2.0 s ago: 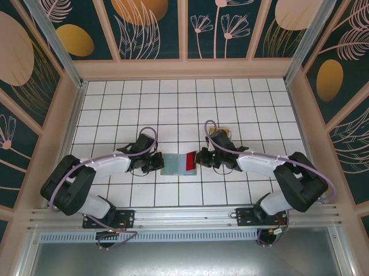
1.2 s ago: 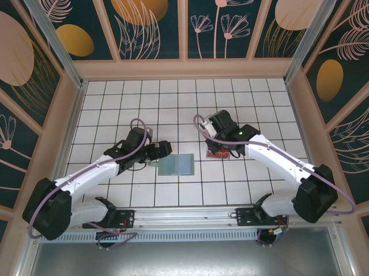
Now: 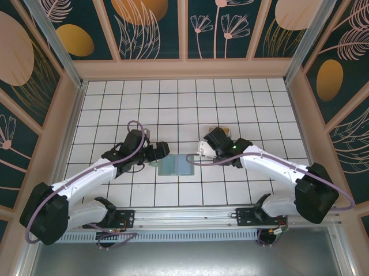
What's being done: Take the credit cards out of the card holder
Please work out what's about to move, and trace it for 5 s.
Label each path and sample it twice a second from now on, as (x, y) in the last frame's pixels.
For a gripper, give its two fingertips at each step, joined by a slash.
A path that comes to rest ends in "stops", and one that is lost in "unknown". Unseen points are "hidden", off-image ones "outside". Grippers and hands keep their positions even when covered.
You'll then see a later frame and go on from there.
robot's left gripper: (150, 154)/(166, 149) (149, 155)/(166, 150) (149, 155)/(166, 150) (149, 155)/(166, 150) (149, 156)/(166, 151) (151, 156)/(165, 152) (158, 160)/(166, 158) (163, 164)/(171, 162) (161, 166)/(169, 164) (165, 167)/(173, 165) (171, 164)/(179, 163)
robot's right gripper: (219, 150)/(219, 150) (218, 149)/(218, 149) (217, 147)/(217, 147) (219, 149)/(219, 149) (220, 145)/(223, 136) (205, 134)/(212, 128) (189, 154)/(197, 153) (190, 164)/(196, 164) stops

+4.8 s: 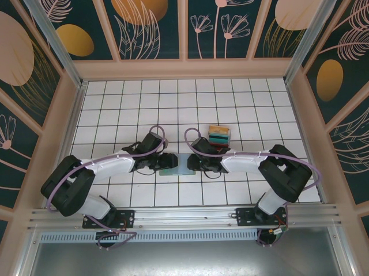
robot's left gripper: (168, 165)/(177, 163) (179, 161)/(187, 161) (181, 158)/(187, 158) (165, 159)/(167, 158) (164, 163)/(165, 163) (165, 165)/(166, 165) stops
robot's right gripper: (190, 164)/(196, 164) (194, 164)/(200, 164) (194, 162)/(200, 163) (181, 159)/(183, 159) (176, 162)/(178, 162) (177, 162)/(179, 162) (177, 164)/(180, 164) (177, 164)/(179, 164) (178, 164)/(178, 164) (180, 162)/(181, 162) (176, 161)/(179, 161)

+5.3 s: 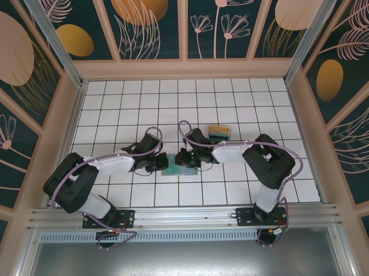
teal credit card: (172, 164) (172, 164) (172, 164) (174, 164) (175, 164) (177, 164) (177, 164) (178, 164) (179, 164) stops
robot's right gripper: (176, 163)/(179, 164) (177, 164)/(180, 164) (176, 164)/(177, 165) (178, 163)/(178, 163) (183, 164)/(183, 164) (182, 164)/(182, 164) (181, 164)/(183, 164) (183, 165)/(183, 165) (189, 164)/(189, 164) stops

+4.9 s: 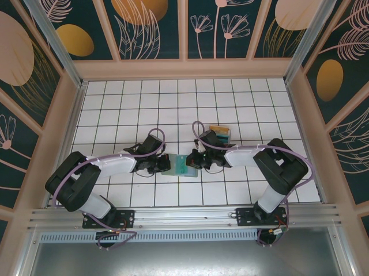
teal credit card: (182, 164) hidden hidden hidden hidden hidden (219, 138) stops
robot's left gripper: (169, 167)/(169, 167) (169, 167)/(169, 167) (167, 152)/(175, 151) (157, 143)/(174, 139) (155, 144)/(172, 140) (153, 145)/(170, 141) (152, 146)/(170, 142) (153, 146)/(170, 142) (153, 147)/(170, 143) (153, 147)/(170, 142) (130, 138)/(150, 131)
robot's right gripper: (186, 164)/(187, 164) (196, 161)/(196, 161) (206, 137)/(206, 137) (216, 134)/(216, 134) (219, 137)/(219, 137) (221, 141)/(221, 140) (223, 136)/(225, 130) (217, 137)/(221, 129) (217, 140)/(222, 132) (220, 134)/(227, 126) (228, 126)/(247, 120)

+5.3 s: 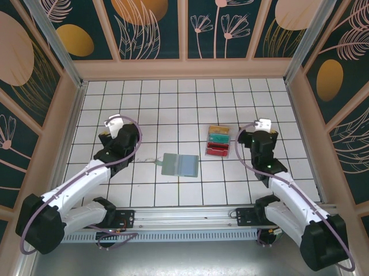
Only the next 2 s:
robot's left gripper: (107, 132)/(129, 125) (89, 136)/(109, 127) (92, 128)/(112, 121) (96, 128)/(117, 124) (96, 127)/(117, 122)
robot's right gripper: (245, 128)/(267, 130) (266, 125)/(285, 135) (254, 122)/(273, 128) (251, 122)/(271, 126) (251, 122)/(271, 126)

